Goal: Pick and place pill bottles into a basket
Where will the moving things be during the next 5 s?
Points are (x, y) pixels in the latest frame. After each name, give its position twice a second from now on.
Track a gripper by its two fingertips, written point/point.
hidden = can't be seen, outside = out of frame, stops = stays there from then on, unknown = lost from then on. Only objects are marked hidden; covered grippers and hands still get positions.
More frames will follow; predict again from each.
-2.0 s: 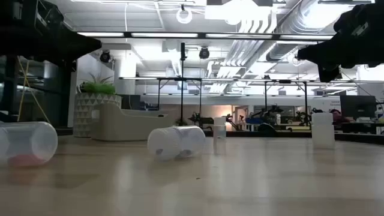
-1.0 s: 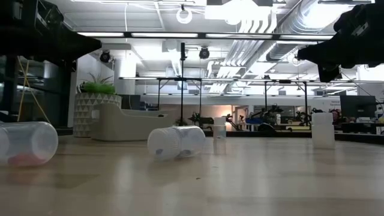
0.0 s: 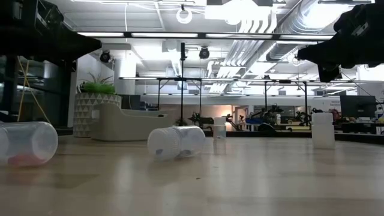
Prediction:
robot's left gripper: (101, 46)/(100, 43) (101, 46)/(100, 43) (101, 46)/(100, 43) (101, 47)/(100, 44) (102, 48)/(101, 44) (103, 51)/(102, 48) (103, 52)/(102, 48) (103, 53)/(102, 50) stops
robot's right gripper: (298, 56)/(298, 56) (298, 56)/(298, 56) (298, 56)/(298, 56) (295, 48)/(295, 48) (295, 33)/(294, 42) (279, 34)/(280, 48) (308, 69)/(305, 78) (319, 103)/(313, 104) (317, 120)/(312, 118) (320, 132)/(314, 126) (326, 135)/(320, 131)

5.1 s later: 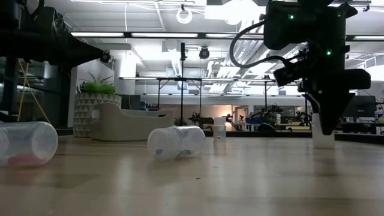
white square pill bottle: (323, 131) (281, 115) (203, 72) (181, 58) (165, 86) (163, 112) (165, 114) hidden hidden hidden hidden
robot's right gripper: (324, 135)/(320, 132) (275, 119)/(276, 119) (194, 67)/(199, 72) (175, 54)/(181, 58) (157, 82)/(163, 84) (161, 114)/(167, 114) (160, 114)/(168, 115) (157, 91)/(166, 93) (197, 79)/(203, 81) (212, 98)/(219, 100) (218, 124)/(226, 123)

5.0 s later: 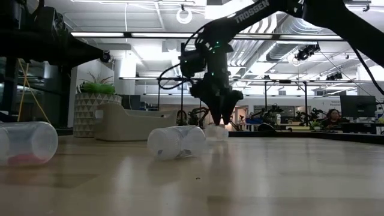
small translucent pill bottle: (217, 133) (217, 133) (217, 134) (218, 135) (221, 135) (221, 135) (198, 116) (161, 93) (155, 100) hidden hidden
robot's right gripper: (218, 124)/(226, 123) (208, 120)/(211, 122) (214, 122)/(206, 122) (216, 123)/(207, 123) (224, 134)/(216, 134) (221, 142)/(215, 142) (205, 128)/(203, 131) (141, 82)/(145, 86) (145, 103)/(152, 106) (148, 106)/(157, 109) (139, 62)/(145, 69)

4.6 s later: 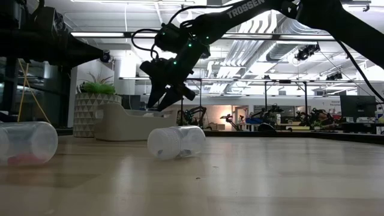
slim yellowish pill bottle: hidden hidden hidden hidden hidden hidden hidden hidden hidden (268, 83) (215, 86)
robot's right gripper: (148, 106)/(157, 109) (144, 46)/(147, 53) (246, 44)/(244, 52) (371, 38)/(359, 61) outside outside outside outside outside (246, 54)/(246, 60) (173, 42)/(177, 45)

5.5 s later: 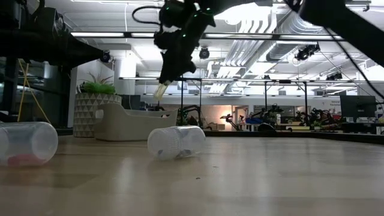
slim yellowish pill bottle: (161, 89) (167, 108) (170, 110) hidden hidden hidden hidden hidden hidden hidden hidden
clear bottle with blue pills: (176, 143) (176, 143) (176, 143) (176, 143) (176, 143) (176, 143) (176, 143) (174, 143) (171, 143) (158, 105) (161, 91)
robot's right gripper: (161, 82)/(164, 84) (168, 103)/(171, 104) (167, 102)/(171, 104) (158, 81)/(164, 86) (160, 25)/(154, 35) (173, 64)/(151, 78) (193, 111)/(164, 118) (195, 137)/(170, 140) (199, 151)/(181, 153) (185, 122)/(174, 125) (141, 84)/(147, 88)

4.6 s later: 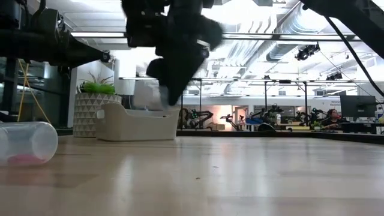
clear bottle with blue pills: (155, 95) (162, 90) (165, 91) (170, 104) hidden hidden hidden hidden hidden hidden hidden
robot's left gripper: (103, 57)/(103, 54) (103, 57)/(103, 54) (103, 57)/(103, 54) (102, 57)/(103, 54) (102, 57)/(103, 54) (102, 57)/(103, 54) (102, 57)/(103, 54) (102, 58)/(103, 55) (101, 61)/(102, 58) (101, 60)/(103, 50) outside
robot's right gripper: (173, 106)/(166, 110) (149, 89)/(155, 93) (157, 95)/(164, 99) (162, 109)/(170, 111) (162, 108)/(172, 112) (158, 10)/(161, 17) outside outside (300, 30)/(300, 30) (296, 39)/(296, 39) (294, 55)/(294, 55)

